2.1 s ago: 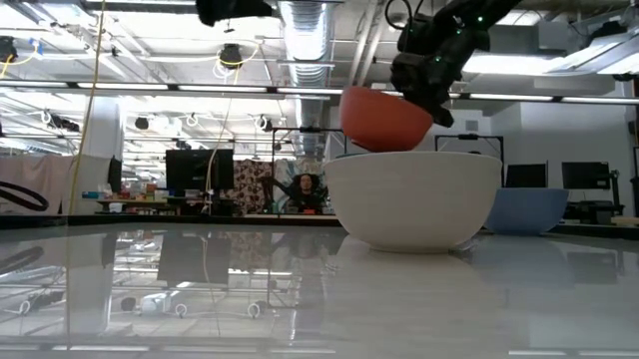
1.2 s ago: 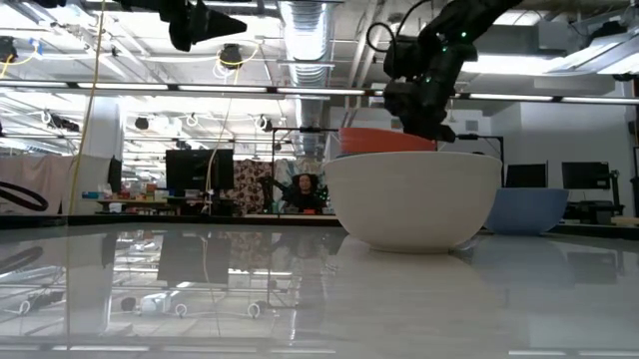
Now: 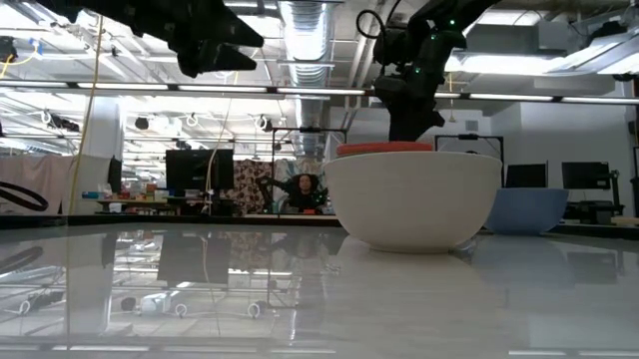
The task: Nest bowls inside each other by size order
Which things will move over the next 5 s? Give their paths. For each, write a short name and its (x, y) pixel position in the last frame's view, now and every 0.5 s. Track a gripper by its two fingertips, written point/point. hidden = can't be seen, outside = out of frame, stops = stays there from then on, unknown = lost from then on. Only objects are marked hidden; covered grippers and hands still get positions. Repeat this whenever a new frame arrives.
blue bowl: (524, 210) (524, 210) (524, 210) (525, 210) (507, 194) (443, 130) (403, 114) (397, 124) (393, 128) (386, 132) (385, 132)
robot's left gripper: (255, 61)/(261, 42) (258, 66)/(263, 47) (258, 65)/(262, 45) (258, 67)/(261, 45) (256, 71)/(260, 52) (254, 77)/(258, 58) stops
robot's right gripper: (391, 147)/(400, 152) (397, 141)/(405, 145) (479, 161)/(487, 161) (493, 201)/(501, 199) (490, 192)/(490, 192) (438, 120)/(438, 119) (423, 106)/(422, 106) (419, 115)/(418, 115) (414, 117)/(413, 117) (406, 116)/(403, 116) (406, 116)/(401, 117)

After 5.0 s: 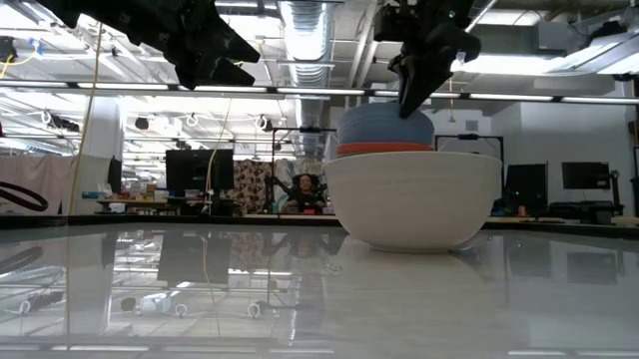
blue bowl: (385, 132) (385, 132) (385, 142) (385, 152) (384, 158) stops
plain white bowl: (413, 200) (413, 200) (413, 200) (413, 200) (413, 200) (413, 200) (413, 200) (413, 200) (416, 200) (408, 160) (398, 109)
robot's left gripper: (253, 78)/(257, 59) (253, 79)/(256, 60) (251, 84)/(254, 66) (251, 84)/(253, 65) (249, 87)/(252, 68) (248, 91)/(249, 71) (244, 98)/(244, 80) stops
robot's right gripper: (406, 116)/(401, 117) (400, 92)/(392, 96) (380, 105)/(379, 105) (382, 108)/(381, 108) (455, 80)/(454, 86) (462, 132)/(468, 141) (447, 157)/(457, 166) (455, 167)/(464, 176) (453, 206)/(461, 208) (469, 200)/(470, 201) (422, 84)/(423, 84)

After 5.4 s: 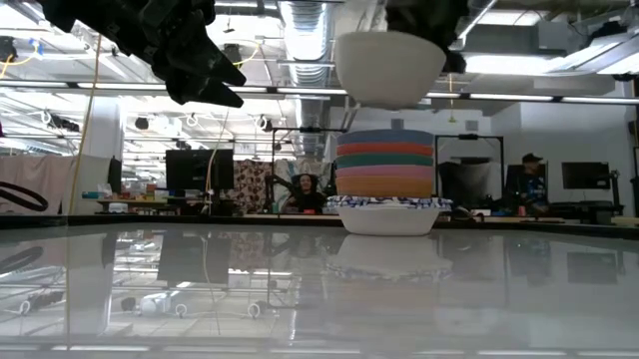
plain white bowl: (389, 69) (386, 100) (383, 130) (384, 140) stops
robot's left gripper: (242, 101)/(242, 82) (242, 101)/(242, 83) (242, 101)/(242, 83) (242, 101)/(242, 83) (242, 101)/(242, 83) (242, 101)/(242, 83) (242, 100)/(241, 80) (226, 9)/outside outside outside (175, 21)/outside
robot's right gripper: (408, 88)/(408, 88) (406, 125)/(406, 126) (403, 145)/(406, 147) (404, 137)/(407, 139) (399, 140)/(402, 142) (396, 136)/(404, 142) (395, 110)/(400, 121) outside/(420, 7) outside outside (531, 21)/(508, 44)

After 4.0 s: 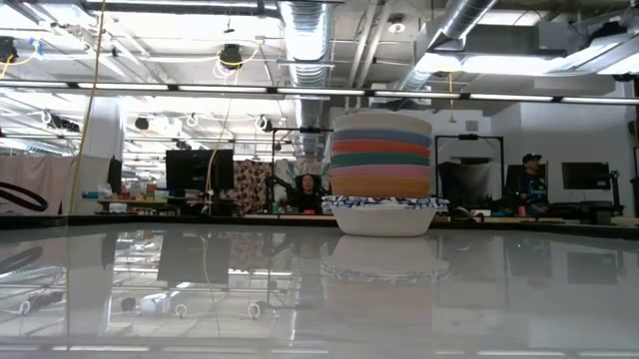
robot's left gripper: outside outside (175, 21)/outside (155, 38)/outside (153, 53)/(106, 9) (151, 55)/(103, 12) (165, 85)/(134, 59) (165, 99)/(139, 76) stops
robot's right gripper: outside outside (531, 21)/(508, 44) (528, 46)/(507, 66) (520, 74)/(503, 93) (521, 81)/(503, 99) stops

